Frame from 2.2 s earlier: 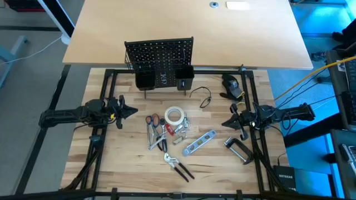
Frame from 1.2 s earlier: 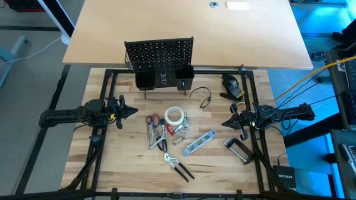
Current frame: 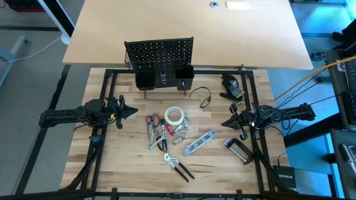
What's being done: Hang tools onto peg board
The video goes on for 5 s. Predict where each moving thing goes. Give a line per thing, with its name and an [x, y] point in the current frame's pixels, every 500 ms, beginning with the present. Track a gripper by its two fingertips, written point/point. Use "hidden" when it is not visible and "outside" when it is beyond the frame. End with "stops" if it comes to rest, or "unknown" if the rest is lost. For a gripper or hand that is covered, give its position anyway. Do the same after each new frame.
robot's left gripper: [138, 111]/[138, 111] [138, 111]/[138, 111] [138, 111]/[138, 111] [138, 111]/[138, 111] [138, 111]/[138, 111] [138, 109]/[138, 110] [140, 112]/[140, 112] [146, 118]/[146, 118] [148, 116]/[148, 116] [144, 115]/[146, 118] [144, 114]/[147, 118]
robot's right gripper: [222, 126]/[222, 125] [222, 126]/[222, 125] [222, 126]/[222, 125] [222, 126]/[222, 125] [222, 125]/[222, 125] [221, 122]/[221, 121] [224, 115]/[224, 114] [220, 112]/[220, 112] [218, 112]/[218, 112] [218, 111]/[218, 111] [219, 109]/[219, 109]

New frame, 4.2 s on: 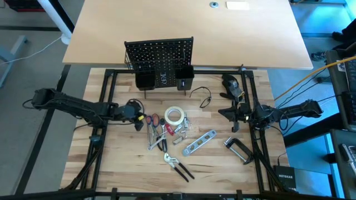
red and blue scissors: [152, 126] [152, 126] [152, 126] [152, 126] [152, 126] [153, 124] [156, 118] [158, 112] [160, 108] [164, 104] [168, 100]
robot's left gripper: [146, 116]/[146, 116] [143, 113]/[146, 117] [146, 115]/[149, 119] [145, 115]/[148, 119] [146, 116]/[148, 118] [148, 115]/[149, 116] [150, 111]/[151, 112] [152, 103]/[153, 104] [152, 96]/[153, 97] [157, 96]/[157, 97] [160, 88]/[161, 89]
robot's right gripper: [218, 112]/[218, 111] [218, 110]/[218, 110] [219, 108]/[219, 108] [219, 109]/[219, 109] [218, 109]/[218, 109] [218, 110]/[218, 110] [218, 110]/[218, 110] [218, 110]/[218, 110] [218, 110]/[218, 110] [221, 116]/[221, 115] [215, 98]/[215, 98]

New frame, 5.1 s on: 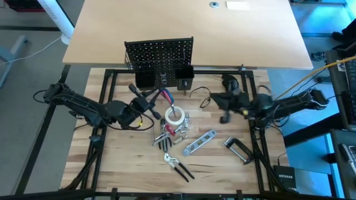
red and blue scissors: [169, 99] [168, 99] [168, 99] [168, 99] [169, 99] [171, 100] [174, 103] [174, 105] [174, 106] [169, 101] [168, 91]
robot's left gripper: [160, 88]/[161, 89] [160, 88]/[161, 90] [159, 88]/[160, 89] [160, 88]/[161, 89] [160, 90]/[161, 92] [153, 93]/[157, 99] [163, 103]/[165, 111] [165, 102]/[166, 109] [165, 105]/[166, 108] [164, 101]/[164, 102] [167, 93]/[168, 94]
robot's right gripper: [208, 95]/[208, 94] [182, 98]/[183, 97] [174, 113]/[176, 106] [170, 110]/[173, 104] [171, 105]/[172, 104] [176, 105]/[176, 104] [175, 110]/[175, 109] [174, 111]/[174, 111] [173, 112]/[173, 111] [181, 109]/[182, 104] [204, 111]/[205, 107]

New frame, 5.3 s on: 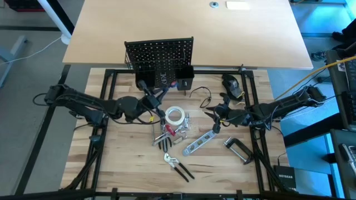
red and blue scissors: [170, 87] [170, 83] [170, 80] [169, 79] [168, 76] [167, 75] [166, 76] [165, 77] stops
robot's left gripper: [167, 87]/[167, 88] [166, 81]/[166, 82] [167, 82]/[167, 83] [167, 80]/[168, 82] [165, 78]/[166, 79] [165, 77]/[166, 78] [163, 80]/[165, 81] [162, 80]/[164, 82] [161, 81]/[165, 86] [160, 93]/[164, 99] [150, 106]/[154, 114]

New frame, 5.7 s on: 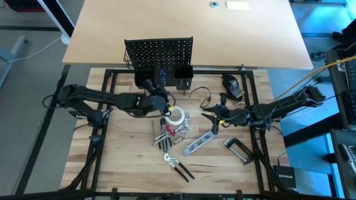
robot's left gripper: [163, 85]/[168, 91] [164, 82]/[169, 88] [167, 79]/[172, 85] [169, 77]/[174, 83] [166, 94]/[170, 101] [154, 121]/[157, 128] [159, 125]/[160, 133] [159, 127]/[160, 135] [159, 130]/[160, 137] stops
robot's right gripper: [201, 114]/[202, 110] [199, 116]/[200, 112] [198, 116]/[200, 112] [199, 116]/[200, 112] [199, 116]/[200, 112] [197, 118]/[199, 114] [198, 140]/[197, 131] [196, 146]/[194, 138] [197, 150]/[195, 140] stops

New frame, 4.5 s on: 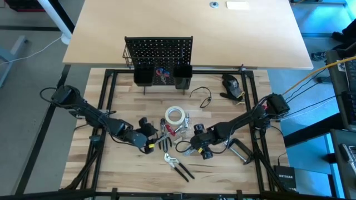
silver spirit level: [199, 143] [200, 143] [201, 142] [204, 135] [197, 119] [197, 96] [199, 70] [196, 65] [191, 66] [187, 67] [187, 71]
robot's right gripper: [197, 150]/[194, 139] [197, 150]/[194, 142] [197, 149]/[194, 142] [194, 142]/[192, 135] [196, 124]/[196, 117] [196, 94]/[199, 86] [196, 71]/[200, 64] [190, 57]/[194, 51] [184, 62]/[188, 56] [185, 67]/[189, 61] [186, 71]/[189, 65]

